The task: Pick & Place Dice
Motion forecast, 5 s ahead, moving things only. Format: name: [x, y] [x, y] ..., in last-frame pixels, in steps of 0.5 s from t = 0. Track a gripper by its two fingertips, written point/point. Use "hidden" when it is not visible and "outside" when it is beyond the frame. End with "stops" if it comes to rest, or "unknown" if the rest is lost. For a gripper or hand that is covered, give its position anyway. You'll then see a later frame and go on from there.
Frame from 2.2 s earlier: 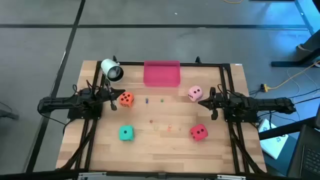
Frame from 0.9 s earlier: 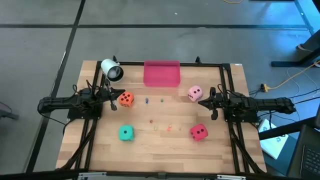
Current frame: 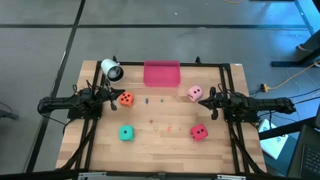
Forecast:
robot's left gripper: [126, 92]/[126, 92] [126, 92]/[126, 92] [126, 92]/[126, 92] [126, 91]/[126, 92] [126, 92]/[126, 92] [126, 92]/[126, 92] [118, 87]/[118, 88] [124, 86]/[124, 91] [126, 88]/[126, 93] stops
robot's right gripper: [198, 102]/[198, 102] [202, 97]/[202, 97] [208, 94]/[208, 93] [211, 90]/[211, 90] [206, 86]/[206, 85] [201, 85]/[202, 84] [199, 81]/[199, 80] [196, 82]/[197, 80] [193, 89]/[198, 80] [193, 94]/[198, 84] [188, 95]/[197, 89]

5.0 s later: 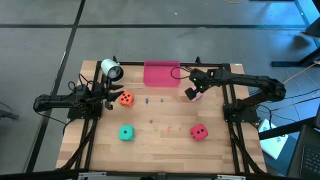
robot's right gripper: [188, 95]/[197, 89] [189, 91]/[197, 84] [185, 88]/[192, 80] [185, 90]/[193, 83] [188, 83]/[198, 79] [190, 90]/[200, 86] [192, 93]/[201, 88] [191, 94]/[200, 89] [189, 91]/[197, 85] [188, 95]/[197, 89] [191, 93]/[200, 87]

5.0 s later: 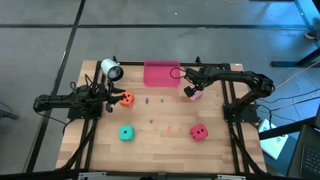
light pink large die: [195, 93] [195, 92] [195, 92] [194, 92] [194, 92] [194, 92] [190, 88] [175, 86] [161, 85] [152, 87] [145, 90]
robot's left gripper: [128, 93]/[128, 97] [128, 93]/[128, 97] [128, 93]/[128, 98] [128, 94]/[128, 99] [128, 94]/[128, 99] [128, 94]/[128, 99] [128, 94]/[128, 99] [127, 88]/[128, 93] [128, 89]/[128, 98] [129, 93]/[126, 100] [133, 90]/[131, 94]
robot's right gripper: [191, 93]/[200, 87] [192, 93]/[201, 87] [190, 95]/[200, 89] [190, 95]/[200, 90] [191, 95]/[199, 90] [190, 93]/[198, 88] [185, 89]/[193, 84] [171, 89]/[178, 82] [162, 89]/[166, 80] [155, 94]/[157, 82] [149, 98]/[149, 84]

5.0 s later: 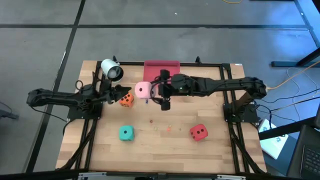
light pink large die: [145, 90] [143, 89] [143, 86] [143, 84] [145, 82] [149, 82] [158, 82] hidden [141, 90] [137, 90] [136, 90]
tiny dark green die: hidden hidden hidden hidden hidden hidden hidden [165, 114] [167, 125] stops
robot's left gripper: [133, 90]/[131, 94] [144, 93]/[141, 98] [149, 94]/[147, 99] [148, 93]/[147, 97] [148, 91]/[147, 96] [148, 89]/[147, 94] [148, 87]/[147, 91] [148, 89]/[147, 93] [148, 93]/[148, 98] [141, 85]/[143, 94] [136, 80]/[140, 89]
robot's right gripper: [149, 98]/[149, 84] [147, 97]/[147, 84] [146, 96]/[147, 83] [146, 96]/[147, 83] [147, 92]/[149, 77] [149, 89]/[153, 74] [150, 87]/[155, 73] [152, 85]/[156, 72] [159, 89]/[163, 77] [161, 90]/[166, 79] [163, 92]/[167, 81]

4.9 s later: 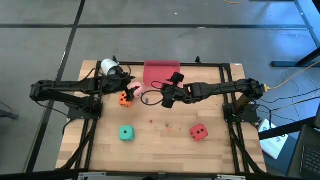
robot's left gripper: [137, 81]/[141, 90] [139, 78]/[143, 86] [143, 87]/[145, 96] [142, 87]/[144, 96] [137, 83]/[141, 92] [134, 76]/[139, 85] [135, 74]/[141, 83] [134, 73]/[140, 84] [138, 82]/[143, 92] [137, 80]/[143, 90] [135, 86]/[140, 96]
robot's right gripper: [162, 92]/[167, 80] [164, 92]/[169, 81] [164, 94]/[169, 83] [164, 94]/[169, 83] [164, 94]/[169, 83] [164, 94]/[169, 83] [164, 94]/[169, 83] [164, 94]/[169, 83] [172, 91]/[178, 81] [177, 92]/[184, 82] [178, 93]/[184, 83]

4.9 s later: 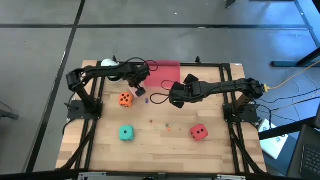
light pink large die: [137, 90] [137, 90] [137, 90] [139, 89] [139, 89] [139, 89] [138, 89] [135, 89] [137, 87] [141, 84] [143, 83]
robot's left gripper: [135, 86]/[141, 95] [134, 89]/[140, 99] [134, 89]/[139, 99] [137, 88]/[142, 98] [137, 89]/[142, 99] [138, 89]/[141, 99] [136, 90]/[139, 99] [134, 90]/[138, 99] [136, 90]/[139, 99] [143, 83]/[144, 93] [145, 85]/[145, 96]
robot's right gripper: [178, 93]/[184, 83] [178, 93]/[184, 83] [178, 93]/[184, 83] [178, 93]/[184, 83] [178, 93]/[184, 83] [178, 93]/[184, 83] [178, 93]/[184, 83] [178, 93]/[184, 83] [178, 93]/[184, 83] [176, 94]/[182, 84] [172, 95]/[176, 84]

